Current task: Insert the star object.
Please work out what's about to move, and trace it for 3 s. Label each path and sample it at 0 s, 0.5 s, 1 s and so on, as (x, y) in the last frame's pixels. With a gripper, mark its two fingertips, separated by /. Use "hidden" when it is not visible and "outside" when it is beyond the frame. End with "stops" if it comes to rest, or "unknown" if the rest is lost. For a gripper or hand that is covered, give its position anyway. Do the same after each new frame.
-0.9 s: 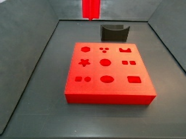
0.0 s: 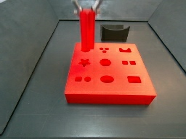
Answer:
red star-shaped peg: (87, 30) (87, 42) (86, 48) (85, 50) (84, 53) (84, 56) (84, 58)
robot gripper: (81, 13)/(94, 13) (80, 27)/(93, 27) (79, 35)/(92, 35) (78, 37)/(91, 36) (78, 41)/(91, 41) (79, 46)/(91, 46) (79, 48)/(90, 49)

